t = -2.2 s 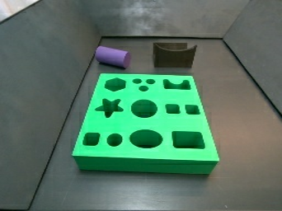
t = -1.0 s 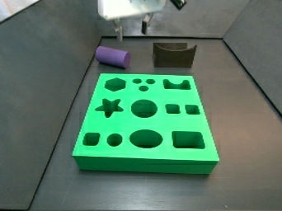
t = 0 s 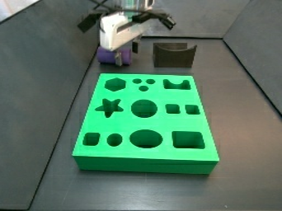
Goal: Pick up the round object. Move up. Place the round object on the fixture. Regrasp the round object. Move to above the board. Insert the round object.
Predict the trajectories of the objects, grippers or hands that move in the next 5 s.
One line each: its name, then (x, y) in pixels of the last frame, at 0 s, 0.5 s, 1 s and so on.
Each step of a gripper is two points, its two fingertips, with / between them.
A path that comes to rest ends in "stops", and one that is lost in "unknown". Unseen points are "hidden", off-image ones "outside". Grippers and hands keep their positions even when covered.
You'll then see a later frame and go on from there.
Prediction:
purple cylinder: (114, 55) (115, 54) (116, 52) (118, 52) (118, 52) (118, 47) (117, 35) (116, 19) (124, 11) (134, 6) (145, 0)
gripper: (135, 54)/(121, 64) (133, 57)/(120, 68) (132, 57)/(119, 67) (127, 58)/(121, 63) (127, 58)/(121, 63) (128, 54)/(122, 58) (128, 42)/(121, 46) (128, 26)/(121, 30) (127, 7)/(119, 10) (138, 1)/(127, 4) (153, 0)/(140, 3)

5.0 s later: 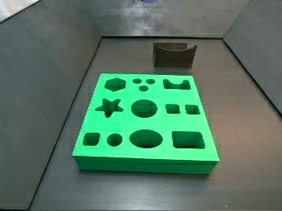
purple cylinder: (145, 0) (156, 0) (167, 0) (172, 5) (173, 15) (174, 24) (174, 31) (174, 38) (174, 44) stops
gripper: (153, 0)/(140, 3) (165, 1)/(151, 2) (176, 5)/(162, 6) (185, 5)/(171, 6) (187, 6)/(173, 7) (183, 27)/(171, 27) (182, 48)/(170, 48) (183, 49)/(171, 49) (193, 40)/(166, 40) (197, 19)/(168, 18) (203, 2)/outside

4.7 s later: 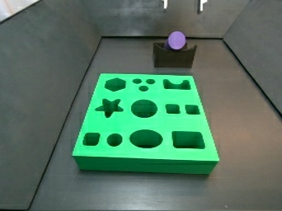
gripper: (199, 13)/(169, 11) (203, 2)/outside (202, 2)/outside (200, 2)/outside outside outside outside (188, 24)/(161, 23) (186, 42)/(160, 42) (186, 47)/(161, 47) (179, 47)/(168, 47)

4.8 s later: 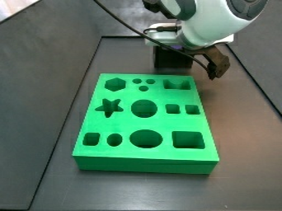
purple cylinder: (174, 44) (173, 32) (173, 16) (171, 4) hidden hidden hidden hidden hidden hidden (133, 0)
gripper: (186, 47)/(161, 47) (179, 39)/(168, 39) (180, 19)/(167, 19) outside outside outside outside outside outside outside outside

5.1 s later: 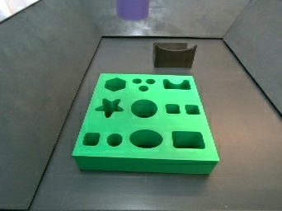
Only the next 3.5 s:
purple cylinder: (133, 0) (133, 6) (134, 33) (139, 50) (143, 67) (145, 81) (145, 91) (144, 99)
gripper: outside outside (149, 29)/(123, 28) (152, 47)/(127, 47) (156, 65)/(133, 64) (158, 79)/(137, 78) (156, 88)/(136, 88) (155, 103)/(136, 103)

